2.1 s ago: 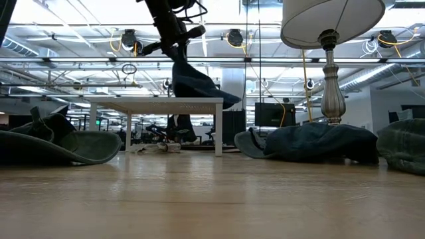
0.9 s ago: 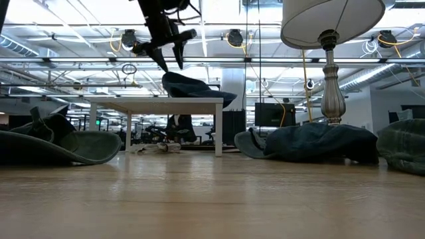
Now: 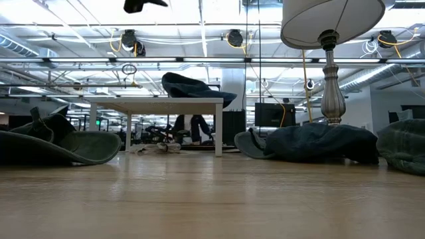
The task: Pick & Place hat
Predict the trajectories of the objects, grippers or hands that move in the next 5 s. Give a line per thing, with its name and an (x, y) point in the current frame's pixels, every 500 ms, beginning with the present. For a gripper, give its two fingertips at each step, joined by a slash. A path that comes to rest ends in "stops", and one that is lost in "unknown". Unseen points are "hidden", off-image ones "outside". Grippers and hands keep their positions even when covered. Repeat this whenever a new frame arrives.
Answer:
dark blue baseball cap: (321, 143) (321, 143) (321, 143) (321, 143) (321, 143) (314, 143) (306, 142) (290, 139) (272, 131) (266, 111) (256, 44)
grey-green baseball cap: (280, 143) (280, 143) (280, 143) (280, 143) (280, 143) (277, 144) (273, 145) stops
robot's left gripper: (166, 6)/outside outside stops
robot's right gripper: outside (288, 53)/(304, 58) (311, 90)/(337, 92) (339, 92)/(365, 101) (346, 115)/(374, 127) (342, 135)/(367, 150) (329, 131)/(348, 148) (315, 114)/(330, 133) (303, 96)/(311, 113) (296, 62)/(296, 63) outside

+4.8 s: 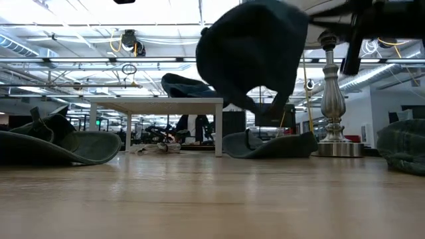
dark blue baseball cap: (253, 54) (260, 31) (247, 3) hidden hidden hidden hidden hidden hidden hidden hidden
robot's right gripper: (303, 15)/(303, 16) outside outside outside outside outside outside outside outside outside outside

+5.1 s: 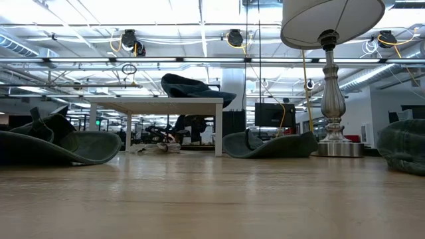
dark blue baseball cap: hidden hidden hidden (194, 4) (203, 18) (203, 20) (204, 29) (204, 47) (206, 64) (203, 68) (198, 75)
robot's left gripper: outside outside outside outside outside outside outside (203, 16)/(203, 16) (203, 36)/(203, 36) (194, 41)/(194, 41) (188, 54)/(188, 54)

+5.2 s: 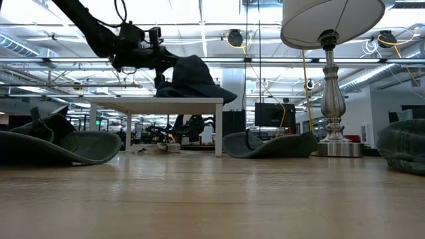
robot's left gripper: (185, 60)/(185, 60) (176, 78)/(176, 78) (173, 83)/(173, 81) (165, 90)/(169, 81) (158, 84)/(163, 66) (135, 70)/(142, 52) (109, 47)/(115, 25) (63, 44)/(70, 20) (55, 28)/(61, 0) outside outside

